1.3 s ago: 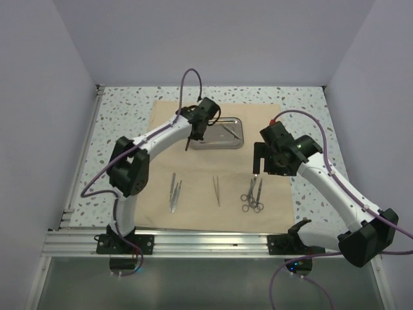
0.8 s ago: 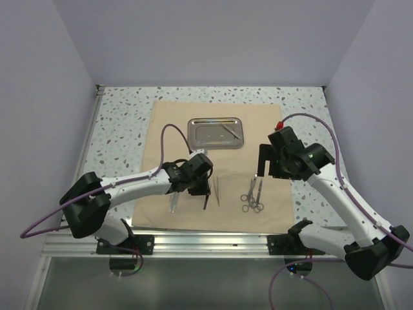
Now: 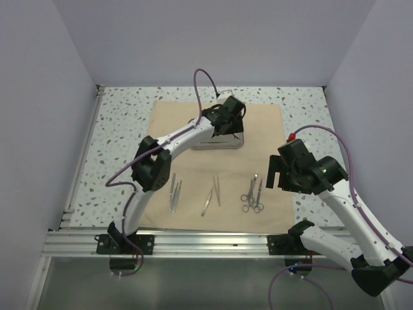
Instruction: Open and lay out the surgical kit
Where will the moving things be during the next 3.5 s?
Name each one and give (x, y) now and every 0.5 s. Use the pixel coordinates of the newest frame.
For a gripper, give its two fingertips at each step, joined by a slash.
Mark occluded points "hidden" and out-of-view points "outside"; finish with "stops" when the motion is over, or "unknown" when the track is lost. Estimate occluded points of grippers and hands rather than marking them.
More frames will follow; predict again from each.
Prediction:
steel tweezers: (230, 131) (231, 132) (228, 134) (220, 137) (209, 160) (210, 190) (212, 202) (212, 202)
robot's left gripper: (223, 131)/(239, 129) (220, 129)/(234, 128) (221, 124)/(225, 123) (220, 126)/(220, 126) (213, 145)/(213, 145) (209, 186)/(209, 186) (209, 182)/(225, 181) (166, 132)/(189, 129)
robot's right gripper: (269, 184)/(293, 188) (271, 185)/(297, 187) (268, 183)/(293, 182) (268, 182)/(292, 182) (264, 178)/(289, 180) (269, 181)/(294, 185) (273, 188)/(298, 192) (283, 175)/(305, 182)

